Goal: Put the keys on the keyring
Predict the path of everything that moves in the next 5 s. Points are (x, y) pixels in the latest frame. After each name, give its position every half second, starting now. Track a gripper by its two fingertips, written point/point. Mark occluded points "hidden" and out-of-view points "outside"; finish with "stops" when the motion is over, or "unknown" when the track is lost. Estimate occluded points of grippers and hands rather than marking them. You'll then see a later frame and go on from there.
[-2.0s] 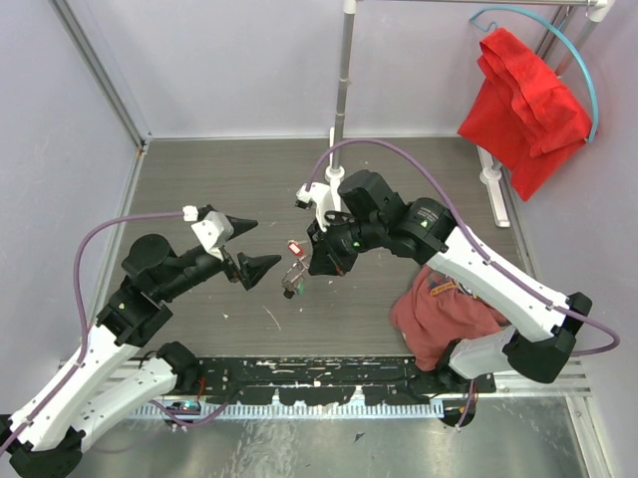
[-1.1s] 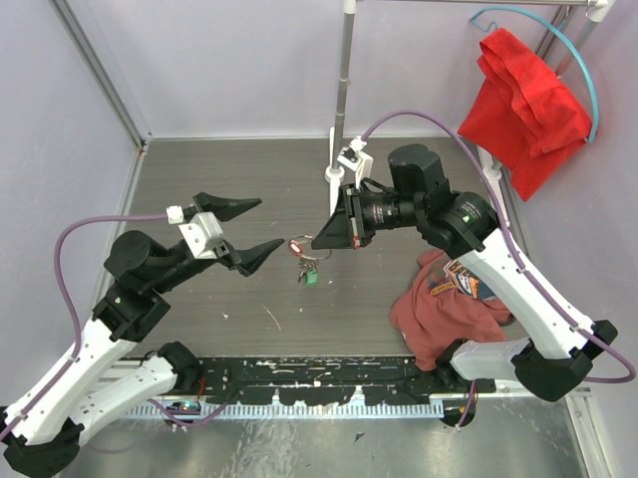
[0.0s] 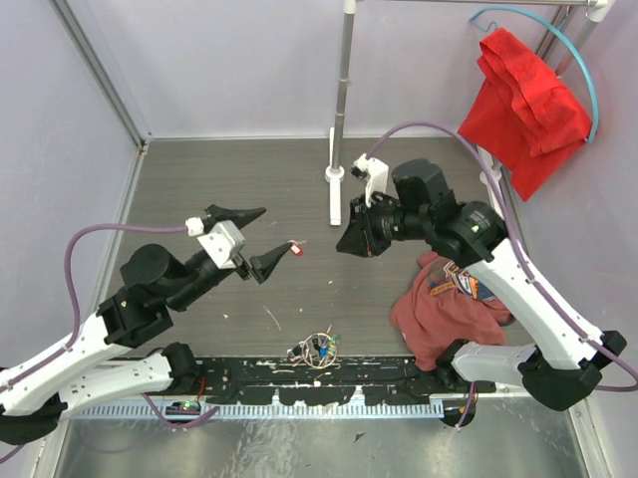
large metal keyring with keys: (316, 351) (316, 351) (316, 351) (316, 351) (316, 351) (316, 347) (310, 299) (305, 255) (309, 236) (300, 223) (308, 228)
robot's left gripper: (269, 211)/(293, 242) (239, 215)/(268, 228) (240, 219)/(270, 233) (239, 222)/(269, 235) (239, 223)/(269, 236) (239, 223)/(269, 236) (238, 215)/(269, 230) (250, 184)/(277, 209) (291, 189)/(318, 216) (295, 183)/(314, 199) (300, 184)/(316, 198)
robot's right gripper: (337, 247)/(340, 245) (337, 311)/(346, 309) (321, 319)/(333, 319) (322, 319)/(336, 319) (323, 324)/(332, 323) (328, 321)/(328, 321) (311, 257)/(311, 257) (309, 204)/(310, 204) (311, 190)/(311, 190) stops

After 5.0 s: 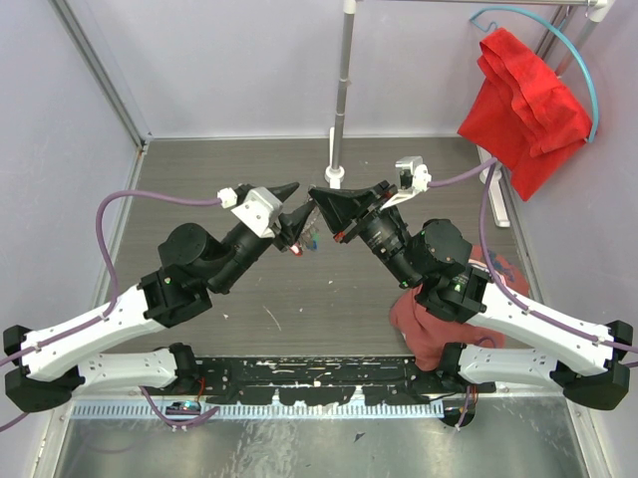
large metal keyring with keys: (308, 228) (312, 238) (302, 228) (296, 228) (290, 228) (274, 228) (236, 227) (225, 225) stops
robot's left gripper: (300, 184)/(316, 198) (300, 183)/(319, 199) (311, 192)/(313, 194) (308, 193)/(308, 193) (301, 199)/(301, 199) (288, 203)/(288, 203) (240, 191)/(240, 191) (219, 189)/(219, 189) stops
robot's right gripper: (313, 188)/(313, 188) (313, 189)/(313, 189) (313, 189)/(313, 189) (321, 191)/(334, 184) (341, 172)/(354, 170) (330, 201)/(338, 201) (302, 233)/(312, 230) (279, 241)/(294, 229) (283, 244)/(294, 231) (289, 243)/(296, 235) (292, 240)/(292, 239)

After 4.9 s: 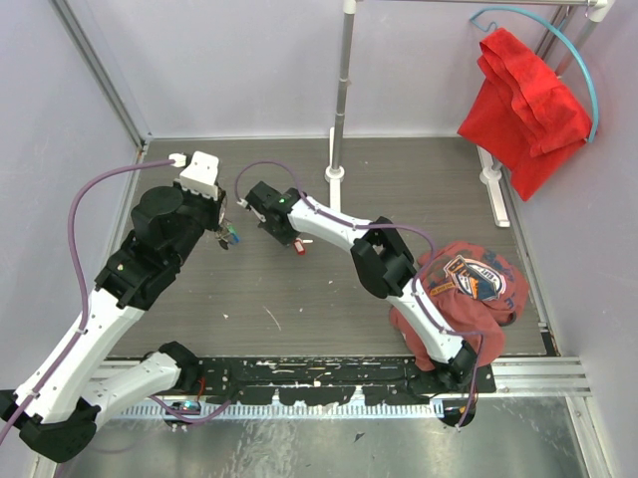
large metal keyring with keys: (225, 226) (225, 225) (236, 226) (259, 231) (287, 236) (301, 237) (303, 236) stops
key with red tag: (301, 245) (296, 231) (306, 221) (319, 227) (330, 232) (332, 229) (328, 223) (324, 216) stops
robot's left gripper: (221, 190)/(221, 190) (223, 190)/(223, 190) (239, 194)/(239, 194) (264, 203)/(264, 203) (301, 210)/(301, 210) (311, 210)/(311, 210) (312, 205)/(312, 205) (317, 208)/(317, 208) stops
robot's right gripper: (292, 241)/(293, 240) (295, 233)/(295, 233) (303, 207)/(303, 207) (312, 213)/(312, 213) (331, 216)/(331, 216) (331, 219)/(331, 219) (323, 205)/(323, 205) (320, 206)/(320, 206) (320, 204)/(320, 204) stops

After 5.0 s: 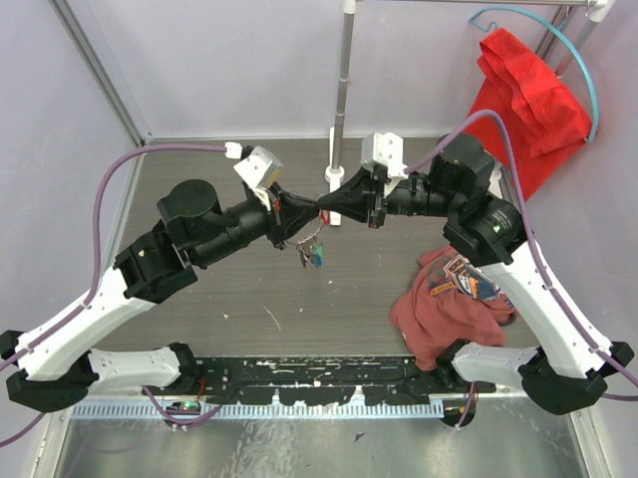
large metal keyring with keys: (307, 234) (307, 235) (308, 237) (308, 239) (312, 251) (302, 240) (301, 235) stops
robot's left gripper: (320, 207)/(320, 207) (320, 207)/(320, 207) (319, 209)/(319, 209) (322, 213)/(322, 213) (326, 226)/(326, 226) (319, 218)/(319, 218) (313, 209)/(313, 209) (317, 207)/(317, 207) stops
robot's right gripper: (319, 201)/(319, 201) (319, 198)/(319, 198) (322, 196)/(322, 196) (327, 194)/(327, 194) (329, 199)/(330, 197) (333, 201)/(333, 201) (333, 203)/(333, 203) (322, 201)/(322, 201) (321, 199)/(321, 199) stops

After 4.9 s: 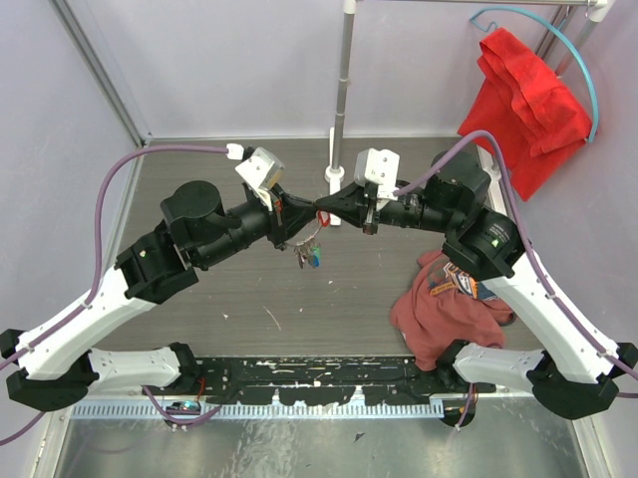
key with red tag: (322, 216) (323, 215) (325, 213) (327, 211) (323, 207) (321, 206) (322, 206) (322, 206) (324, 203) (326, 201) (330, 215)
robot's left gripper: (319, 207)/(319, 207) (319, 206)/(319, 206) (319, 206)/(319, 206) (310, 196)/(310, 196) (314, 197)/(314, 197) (316, 198)/(316, 198) (317, 198)/(317, 198) (317, 198)/(317, 198) (318, 198)/(318, 198) (320, 200)/(320, 200) (323, 208)/(323, 208)
robot's right gripper: (317, 201)/(317, 201) (321, 200)/(321, 200) (324, 197)/(324, 197) (324, 197)/(324, 197) (321, 193)/(321, 193) (319, 192)/(319, 192) (316, 192)/(316, 192) (317, 190)/(317, 190) (320, 190)/(320, 190) (325, 185)/(325, 185) (327, 192)/(327, 192)

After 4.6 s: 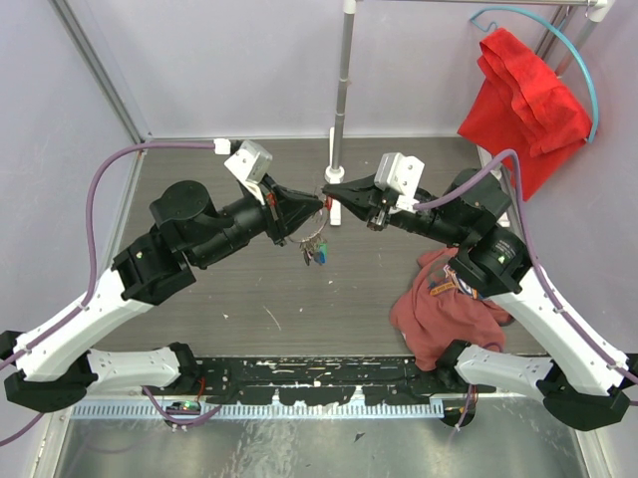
large metal keyring with keys: (311, 231) (312, 244) (313, 257) (314, 269) (310, 260) (305, 253) (305, 250) (305, 249) (305, 249) (306, 250) (309, 254)
key with red tag: (327, 200) (331, 218) (334, 237) (338, 253) (332, 242) (323, 229) (322, 227) (322, 224) (323, 220) (326, 215) (327, 214)
robot's left gripper: (321, 201)/(321, 201) (325, 214)/(325, 214) (331, 239)/(331, 239) (333, 251)/(333, 251) (327, 240)/(327, 240) (317, 227)/(317, 227) (317, 226)/(317, 226) (317, 225)/(317, 225) (317, 225)/(317, 225) (317, 225)/(317, 225) (325, 232)/(325, 232)
robot's right gripper: (325, 185)/(325, 185) (328, 198)/(328, 198) (333, 225)/(334, 224) (337, 227)/(338, 221) (348, 229)/(355, 207) (325, 245)/(330, 219) (322, 243)/(326, 220) (323, 230)/(324, 225) (327, 223)/(328, 221) (332, 217)/(333, 216) (333, 216)/(334, 214)

